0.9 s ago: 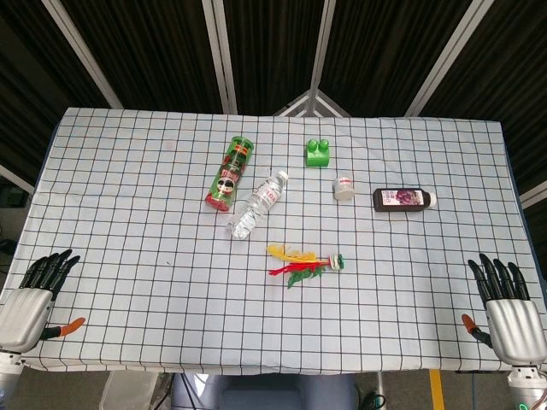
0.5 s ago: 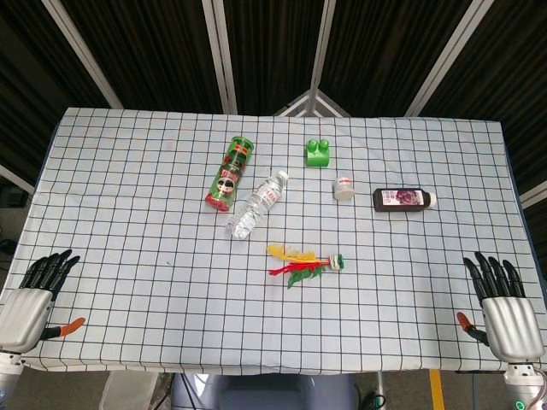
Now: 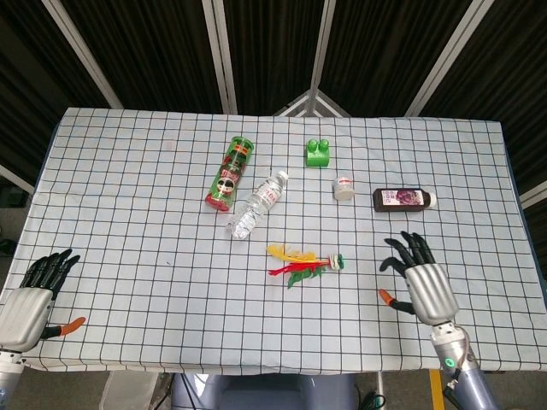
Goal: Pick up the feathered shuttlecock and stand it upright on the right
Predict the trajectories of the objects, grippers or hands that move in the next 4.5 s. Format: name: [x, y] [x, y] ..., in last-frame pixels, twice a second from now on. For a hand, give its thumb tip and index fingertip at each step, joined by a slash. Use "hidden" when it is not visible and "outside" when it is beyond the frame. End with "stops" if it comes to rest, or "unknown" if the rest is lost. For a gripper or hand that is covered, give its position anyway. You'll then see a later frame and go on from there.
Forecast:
feathered shuttlecock: [306, 264] [306, 264] [306, 264] [306, 264] [307, 262] [314, 256] [342, 249] [380, 246] [382, 250] [382, 250]
right robot hand: [380, 290]/[381, 270] [303, 288]/[303, 273] [278, 287]/[279, 273] [274, 272]/[275, 262] [275, 268]/[273, 263] [299, 255]/[297, 251] [343, 242]/[341, 239] [391, 236]/[388, 228] [404, 243]/[407, 214] [417, 249]/[431, 202]

